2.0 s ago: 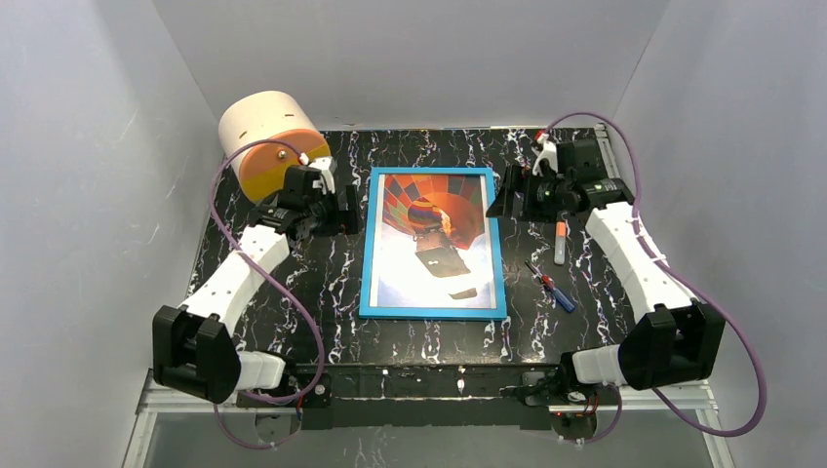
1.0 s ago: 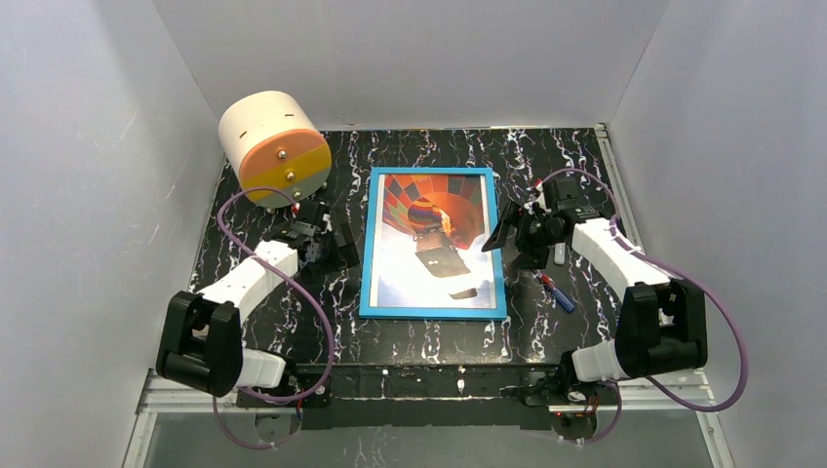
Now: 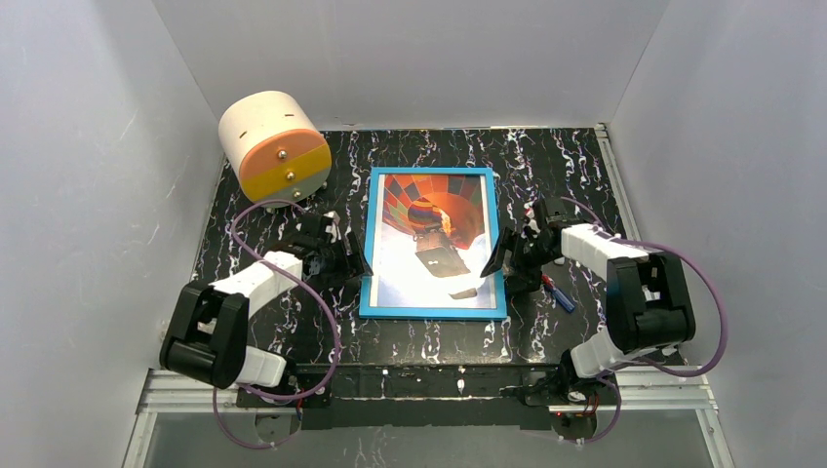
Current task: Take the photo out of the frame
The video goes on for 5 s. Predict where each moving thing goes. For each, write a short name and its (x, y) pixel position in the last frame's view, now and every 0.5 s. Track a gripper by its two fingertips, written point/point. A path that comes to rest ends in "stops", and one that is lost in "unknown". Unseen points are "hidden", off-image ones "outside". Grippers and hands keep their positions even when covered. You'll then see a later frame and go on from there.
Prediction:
robot's left gripper: (350, 282)/(372, 273) (367, 280)/(376, 277) (363, 302)/(378, 297) (333, 277)/(361, 268) (294, 274)/(326, 255) (281, 284)/(310, 258) (283, 292)/(309, 265) (277, 297)/(300, 267) (273, 299)/(296, 268) (280, 295)/(305, 266) (325, 265)/(344, 242)
robot's right gripper: (482, 274)/(507, 290) (482, 277)/(505, 291) (488, 263)/(516, 275) (461, 255)/(495, 263) (427, 271)/(457, 284) (370, 298)/(397, 297) (366, 302)/(385, 297) (365, 299)/(377, 296) (366, 298)/(376, 295) (371, 300)/(380, 298) (375, 297)/(384, 295)

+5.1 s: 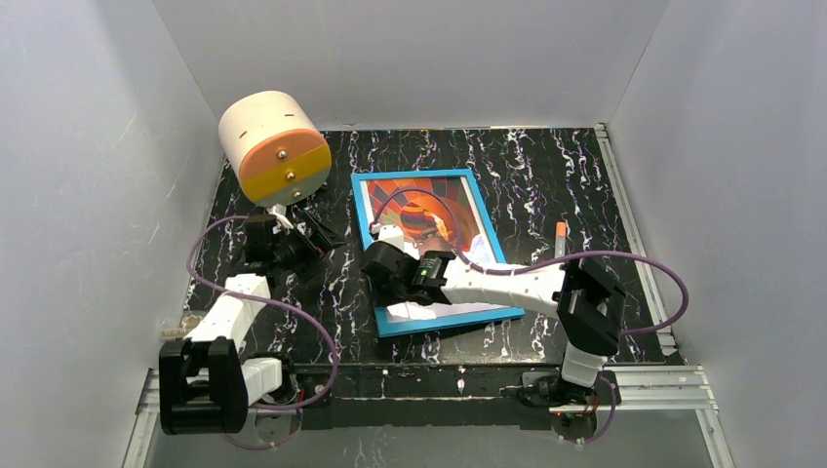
blue picture frame with photo: (430, 248) (428, 248) (426, 248) (425, 248) (425, 249) (422, 247) (419, 240) (419, 239) (419, 238) stops
robot's left gripper: (330, 262)/(348, 239) (364, 253)/(377, 238) (370, 243)/(376, 236) (371, 242)/(373, 238) (370, 247)/(373, 243) (367, 241)/(371, 238) (364, 226)/(368, 222) (363, 228)/(367, 224) (363, 230)/(367, 226) (363, 226)/(367, 222) (363, 222)/(368, 218)
robot's right gripper: (373, 297)/(382, 295) (369, 296)/(378, 294) (369, 298)/(377, 295) (368, 297)/(377, 295) (356, 295)/(384, 287) (399, 297)/(428, 272) (417, 348)/(433, 310) (412, 340)/(429, 302) (411, 315)/(426, 287) (412, 305)/(419, 290) (416, 300)/(423, 288)

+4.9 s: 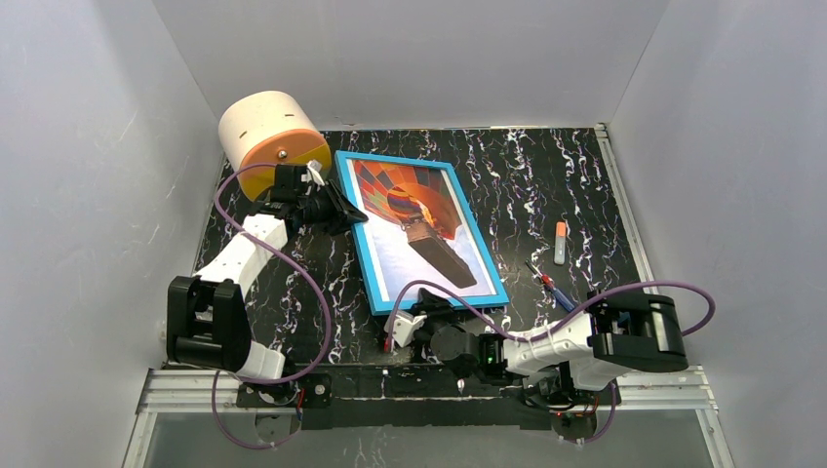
blue picture frame with photo: (419, 233) (423, 228) (429, 219) (442, 207) (456, 207) (442, 210) (438, 214) (432, 226) (427, 234) (424, 240) (422, 244)
robot's left gripper: (363, 223)/(367, 219) (365, 221)/(378, 206) (364, 207)/(382, 185) (341, 214)/(360, 193) (342, 252)/(362, 230) (344, 255)/(364, 233) (344, 258)/(365, 237) (343, 270)/(365, 249) (343, 277)/(365, 256) stops
robot's right gripper: (415, 300)/(421, 288) (419, 297)/(428, 285) (422, 291)/(433, 280) (426, 283)/(439, 273) (429, 274)/(444, 268) (429, 277)/(440, 274) (443, 270)/(451, 272) (452, 287)/(457, 292) (451, 292)/(454, 299) (449, 302)/(452, 310) (449, 309)/(451, 320)

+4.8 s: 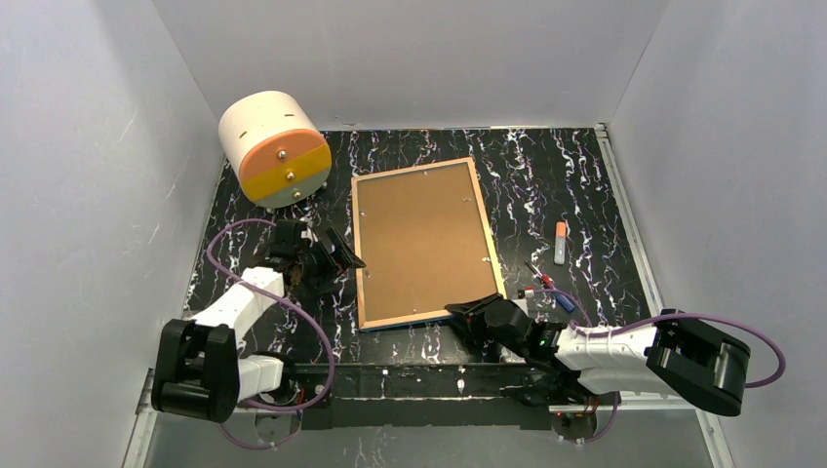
robot's left gripper: (341, 285)/(364, 264) (349, 279)/(375, 262) (352, 278)/(370, 269) (357, 275)/(363, 272) stops
robot's right gripper: (449, 307)/(451, 316) (447, 313)/(450, 326) (445, 312)/(450, 327) (441, 298)/(452, 313) (443, 269)/(468, 284) (456, 264)/(482, 279) (464, 253)/(492, 269) (473, 256)/(500, 271) (466, 273)/(483, 284) (513, 256)/(540, 274) (531, 273)/(562, 289)

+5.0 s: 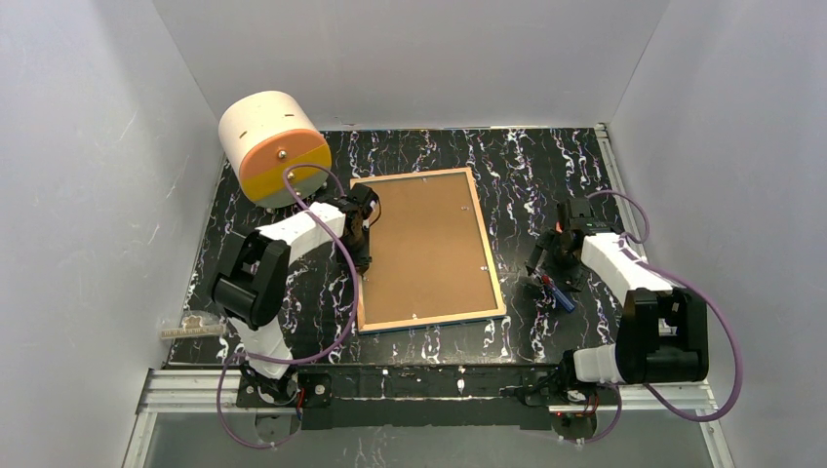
blue and red screwdriver: (553, 290) (548, 292) (539, 293) (526, 292) (513, 291) (516, 292) (519, 293) (521, 293) (521, 293) (511, 271) (491, 249)
robot's left gripper: (357, 274)/(361, 273) (356, 273)/(362, 273) (357, 263)/(368, 263) (359, 252)/(372, 250) (353, 256)/(378, 250) (345, 248)/(377, 235) (334, 243)/(366, 226) (326, 242)/(358, 225) (324, 243)/(357, 227) (331, 252)/(363, 237) (334, 256)/(365, 241)
robot's right gripper: (532, 273)/(563, 289) (530, 278)/(552, 289) (529, 279)/(543, 285) (522, 273)/(536, 281) (516, 278)/(537, 291) (509, 283)/(528, 294) (514, 294)/(530, 302) (515, 296)/(527, 301) (517, 296)/(525, 300) (509, 277)/(516, 281) (488, 241)/(493, 245)

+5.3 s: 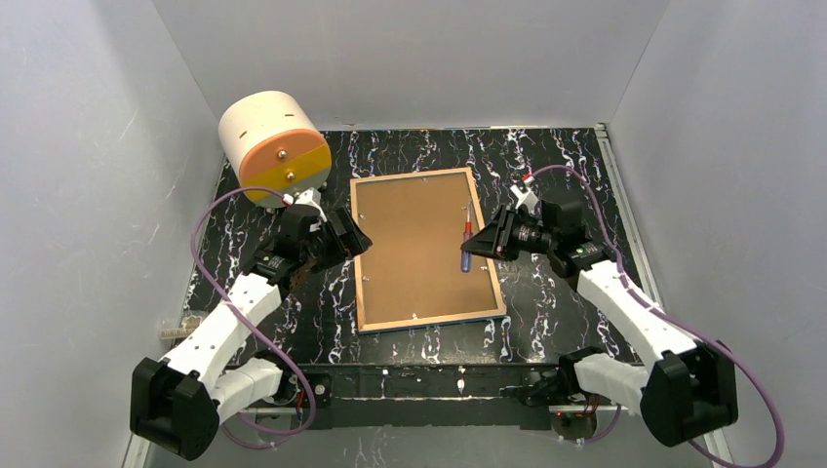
blue and red screwdriver: (467, 244) (454, 259) (444, 277) (430, 287) (428, 284) (425, 281) (424, 278) (423, 274) (419, 244) (410, 224) (408, 222)
robot's left gripper: (341, 254)/(370, 240) (377, 230)/(398, 222) (403, 222)/(411, 219) (402, 232)/(408, 237) (404, 237)/(405, 244) (406, 236)/(405, 240) (406, 237)/(405, 238) (406, 231)/(406, 231) (390, 210)/(390, 210) (370, 195)/(370, 195) (365, 198)/(365, 198)
robot's right gripper: (463, 245)/(467, 247) (452, 270)/(453, 270) (446, 283)/(446, 282) (432, 297)/(431, 297) (429, 292)/(428, 292) (426, 286)/(424, 286) (426, 285)/(423, 285) (421, 278)/(417, 279) (436, 243)/(442, 242) (428, 233)/(430, 234) (415, 216)/(413, 216)

